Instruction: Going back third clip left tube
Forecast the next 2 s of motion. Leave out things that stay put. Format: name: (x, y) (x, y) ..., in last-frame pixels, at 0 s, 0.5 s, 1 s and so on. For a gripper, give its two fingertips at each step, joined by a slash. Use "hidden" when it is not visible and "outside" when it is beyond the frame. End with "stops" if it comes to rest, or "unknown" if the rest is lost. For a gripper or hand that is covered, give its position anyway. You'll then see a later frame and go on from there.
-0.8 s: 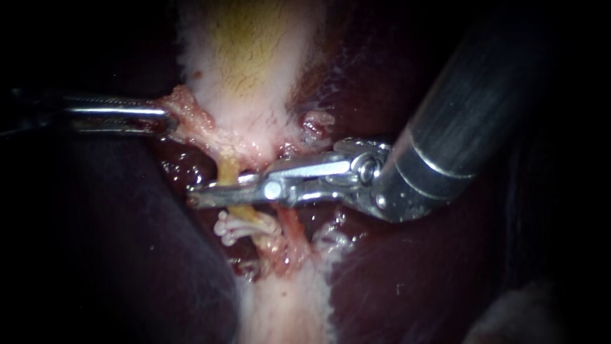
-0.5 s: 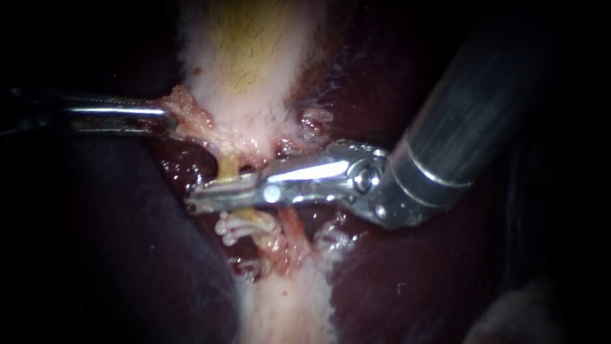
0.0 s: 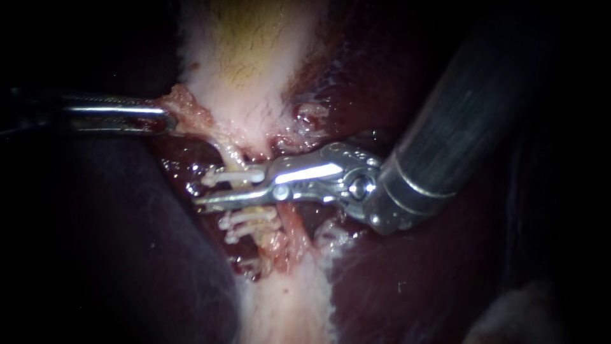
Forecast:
white surgical clip: (234, 177) (233, 176) (233, 175) (233, 175) (250, 177)
left gripper: (174, 118)/(172, 129) (173, 118)/(171, 129) (173, 118)/(171, 129) (173, 118)/(171, 129) (198, 117)/(196, 129)
right gripper: (195, 204)/(205, 179) (253, 208)/(260, 168) (312, 211)/(314, 158) (365, 218)/(362, 158) (368, 220)/(365, 160)

